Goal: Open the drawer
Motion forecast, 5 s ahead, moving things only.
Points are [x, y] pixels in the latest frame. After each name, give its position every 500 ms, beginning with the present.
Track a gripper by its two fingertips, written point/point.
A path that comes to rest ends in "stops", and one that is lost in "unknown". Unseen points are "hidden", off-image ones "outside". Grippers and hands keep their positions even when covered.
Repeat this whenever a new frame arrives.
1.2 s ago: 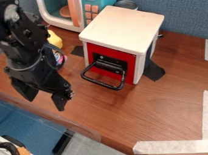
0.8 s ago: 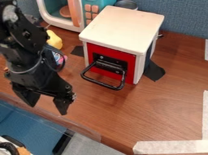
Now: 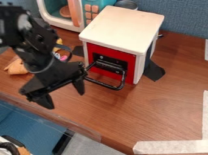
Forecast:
red-fronted drawer with black handle: [119, 52] [119, 52] [119, 52] [119, 52] [118, 53] [116, 55] [113, 59] [109, 66] [106, 71] [103, 74] [102, 76]
black robot gripper: [52, 109]/[82, 94] [68, 107]/[93, 89] [76, 100]/[99, 83] [84, 93]/[105, 76] [88, 94]/[104, 80] [92, 97]/[103, 87] [91, 103]/[99, 96] [84, 114]/[92, 106] [80, 120]/[89, 113] [77, 126]/[86, 117] [76, 128]/[84, 120]

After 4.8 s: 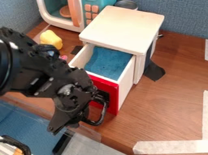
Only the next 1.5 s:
black robot gripper: [76, 127]/[84, 119] [73, 133]/[87, 121] [65, 137]/[89, 121] [51, 132]/[84, 120]

